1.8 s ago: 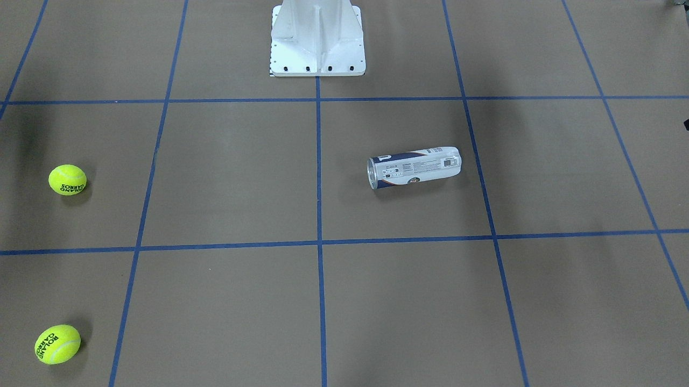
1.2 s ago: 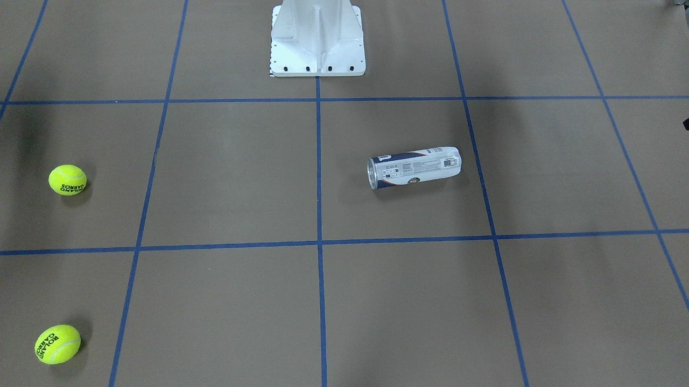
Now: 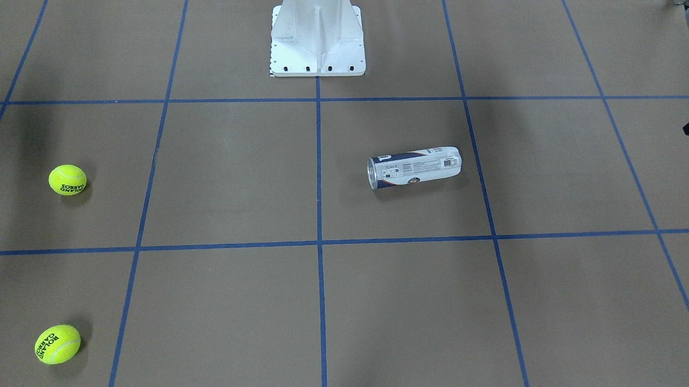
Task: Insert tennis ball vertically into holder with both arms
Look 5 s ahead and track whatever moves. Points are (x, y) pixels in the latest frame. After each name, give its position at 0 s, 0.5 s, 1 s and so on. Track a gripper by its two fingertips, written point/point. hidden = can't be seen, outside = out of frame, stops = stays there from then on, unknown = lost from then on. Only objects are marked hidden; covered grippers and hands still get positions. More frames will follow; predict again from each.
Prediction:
robot's left gripper: outside/(686, 132) outside/(685, 134) outside/(685, 141) outside/(649, 152) (594, 188)/(557, 155) (469, 183)/(447, 147) (411, 176)/(396, 141) (382, 174)/(372, 143) (374, 178)/(367, 147) (375, 183)/(370, 152) (377, 185)/(372, 155)

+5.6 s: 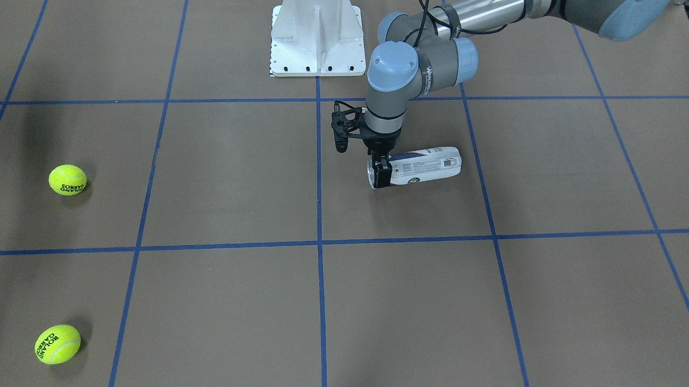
white tennis ball can: (415, 168) (415, 167) (415, 166) (415, 166) (383, 163) (351, 159) (322, 158) (297, 158) (295, 160) (307, 162) (307, 162)
robot's left gripper: (379, 186)/(373, 156) (379, 188)/(372, 158) (378, 189)/(371, 161) (376, 187)/(371, 163) (367, 179)/(361, 155) (335, 170)/(321, 145) (307, 170)/(284, 143) (290, 159)/(265, 132) (306, 160)/(281, 133) (315, 158)/(291, 132) (314, 159)/(291, 134)
robot's right gripper: outside outside outside outside outside outside (1, 178)/outside (15, 175)/outside (29, 172)/outside (39, 166)/outside (62, 163)/(21, 178)

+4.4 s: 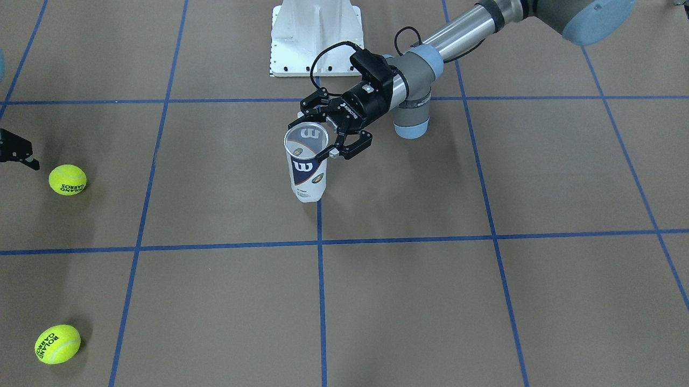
yellow tennis ball: (68, 180) (68, 180) (67, 180) (67, 180) (76, 180) (134, 173) (191, 167) (245, 159) (276, 145) (299, 135) (303, 133)
robot's right gripper: (37, 168)/outside (57, 163)/(16, 178) (74, 163)/(34, 177) (84, 173)/(45, 187) (84, 179)/(55, 189) (112, 178)/(82, 187) (192, 180)/(162, 184) (265, 158)/(235, 162) (299, 143)/(268, 147) (316, 136)/(286, 140) (318, 133)/(289, 138)

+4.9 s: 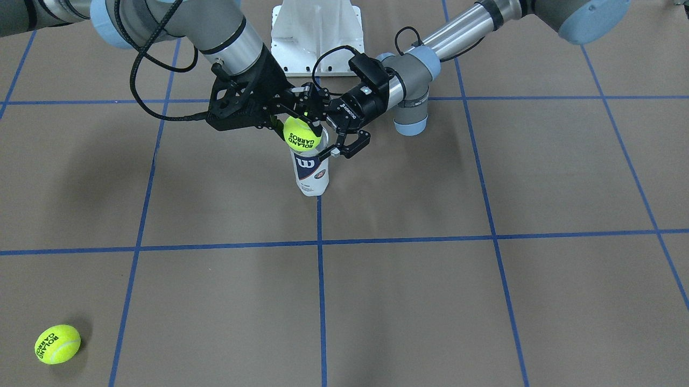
yellow tennis ball: (57, 344) (57, 344) (57, 344) (57, 344) (57, 344) (57, 344) (57, 344) (57, 344) (56, 344) (55, 345) (69, 327)
robot's right gripper: (318, 133)/(289, 138) (320, 132)/(291, 136) (322, 133)/(288, 138) (323, 132)/(283, 138) (304, 143)/(263, 147) (193, 212)/(149, 212) (84, 303)/(33, 300) (69, 340)/(22, 331) (79, 342)/(34, 332) (79, 346)/(35, 337) (76, 348)/(44, 341)

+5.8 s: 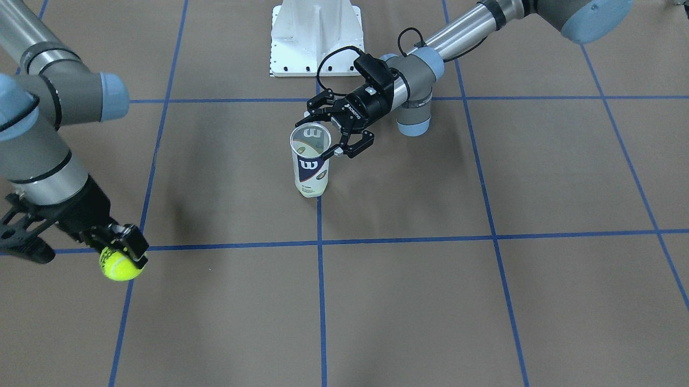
yellow tennis ball: (122, 260) (197, 202) (272, 143) (305, 133) (310, 133) (309, 133) (307, 130) (305, 129) (308, 136) stops
robot's right gripper: (140, 267)/(111, 260) (227, 175)/(199, 170) (296, 139)/(267, 136) (328, 135)/(299, 133) (328, 137)/(299, 134) (326, 136)/(298, 134) (326, 134)/(297, 132) (323, 130)/(291, 127) (326, 129)/(287, 126) (321, 126)/(282, 124) (317, 123)/(278, 122)

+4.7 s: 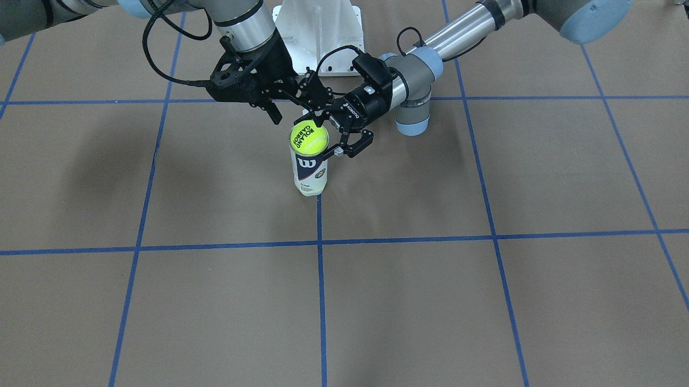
yellow tennis ball: (309, 138) (307, 136) (306, 135) (306, 135) (306, 142) (306, 149) (307, 156) stops
robot's left gripper: (321, 156)/(296, 128) (322, 155)/(295, 125) (322, 150)/(295, 119) (330, 148)/(303, 118) (335, 148)/(307, 118) (336, 148)/(308, 118) (361, 136)/(333, 105) (404, 120)/(371, 89) (495, 166)/(452, 141) (607, 226)/(558, 213) (670, 219)/(629, 217)
robot's right gripper: (319, 125)/(280, 123) (316, 123)/(278, 122) (319, 123)/(280, 121) (330, 120)/(290, 120) (340, 133)/(300, 134) (341, 133)/(301, 134) (297, 138)/(258, 137) (241, 154)/(203, 151) (158, 187)/(116, 184) (80, 220)/(30, 219) (22, 219)/outside

